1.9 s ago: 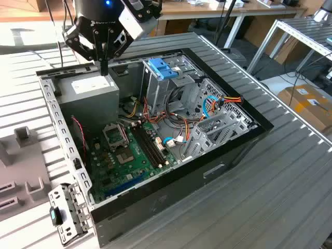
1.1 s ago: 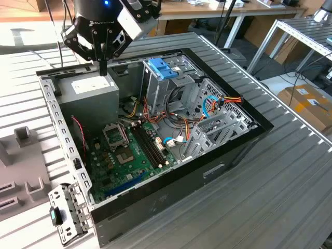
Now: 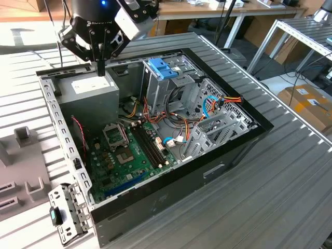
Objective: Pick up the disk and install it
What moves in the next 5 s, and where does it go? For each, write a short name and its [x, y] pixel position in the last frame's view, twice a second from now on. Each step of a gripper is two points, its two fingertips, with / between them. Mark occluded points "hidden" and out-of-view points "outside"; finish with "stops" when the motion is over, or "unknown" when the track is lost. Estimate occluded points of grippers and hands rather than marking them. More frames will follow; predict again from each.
gripper: [102, 75]/[101, 75] [101, 75]/[100, 75] [100, 75]/[99, 75] [99, 76]/[98, 76] [98, 76]/[98, 76] [97, 76]/[97, 76] [97, 76]/[96, 76] [96, 76]/[96, 76] [95, 76]/[95, 76] stops

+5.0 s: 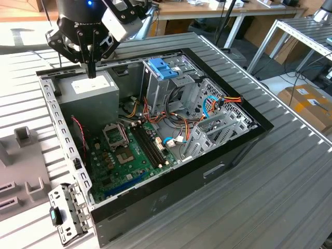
gripper: [93, 77]/[93, 77] [92, 77]/[92, 77] [91, 77]/[91, 77] [90, 77]/[90, 78] [89, 78]/[89, 78] [88, 78]/[88, 78] [87, 78]/[87, 78] [86, 78]/[86, 79] [84, 79]/[84, 79] stops

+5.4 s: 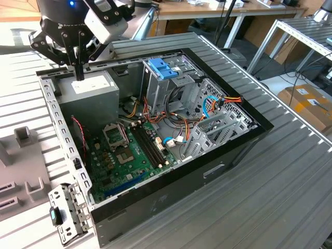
gripper: [81, 79]/[81, 80] [80, 80]/[79, 80] [79, 80]/[79, 80] [78, 80]/[78, 80] [78, 80]/[77, 80] [77, 80]/[76, 81] [76, 81]/[76, 81] [75, 81]/[75, 81] stops

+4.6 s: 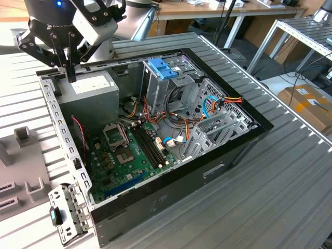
gripper: [73, 81]/[73, 81] [73, 81]/[72, 81] [72, 82]/[71, 82] [71, 82]/[71, 82] [70, 82]/[70, 82] [69, 82]/[68, 82] [68, 82]/[68, 82] [67, 83]/[66, 83] [65, 83]/[65, 83] [64, 83]/[63, 83] [62, 84]/[62, 84]

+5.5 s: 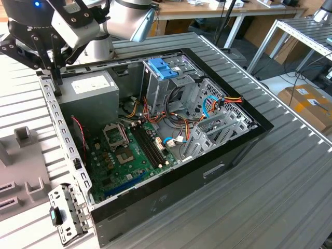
gripper: [60, 84]/[60, 84] [59, 84]/[59, 84] [58, 85]/[57, 85] [56, 85]/[56, 85] [55, 85]/[54, 85] [53, 86]/[53, 86] [51, 86]/[51, 86] [50, 86]/[50, 87] [49, 87]/[48, 87] stops

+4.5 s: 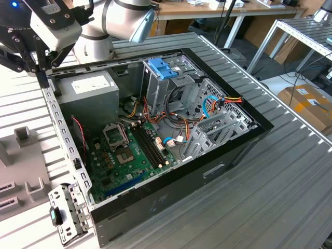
gripper: [47, 87]/[47, 87] [46, 87]/[46, 87] [44, 88]/[44, 88] [43, 88]/[43, 88] [40, 89]/[40, 89] [37, 89]/[36, 90] [35, 90]/[34, 90] [32, 91]/[32, 91] [30, 91]/[30, 91] [28, 92]/[28, 92] [26, 92]/[26, 92]

